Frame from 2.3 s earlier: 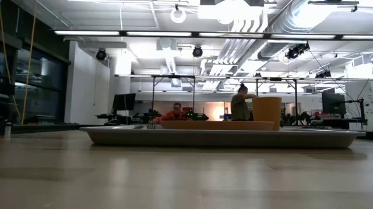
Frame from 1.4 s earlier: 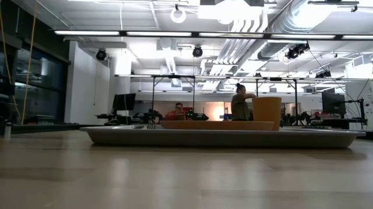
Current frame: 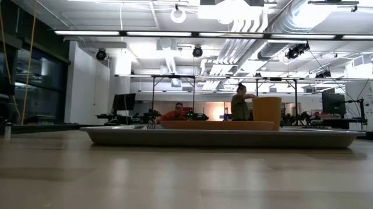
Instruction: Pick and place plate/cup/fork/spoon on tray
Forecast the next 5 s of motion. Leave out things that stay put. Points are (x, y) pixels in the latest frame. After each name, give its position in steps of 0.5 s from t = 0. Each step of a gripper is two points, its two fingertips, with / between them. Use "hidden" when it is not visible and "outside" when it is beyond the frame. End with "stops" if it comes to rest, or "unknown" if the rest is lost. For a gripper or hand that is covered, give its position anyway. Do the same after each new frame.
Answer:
robot's left gripper: outside outside outside outside outside outside (86, 28)/(86, 28) (80, 32)/(80, 32) stops

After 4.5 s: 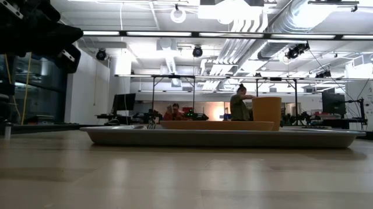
robot's right gripper: outside outside outside outside outside (308, 7)/(308, 7) (305, 22)/(305, 22) (310, 42)/(310, 42) stops

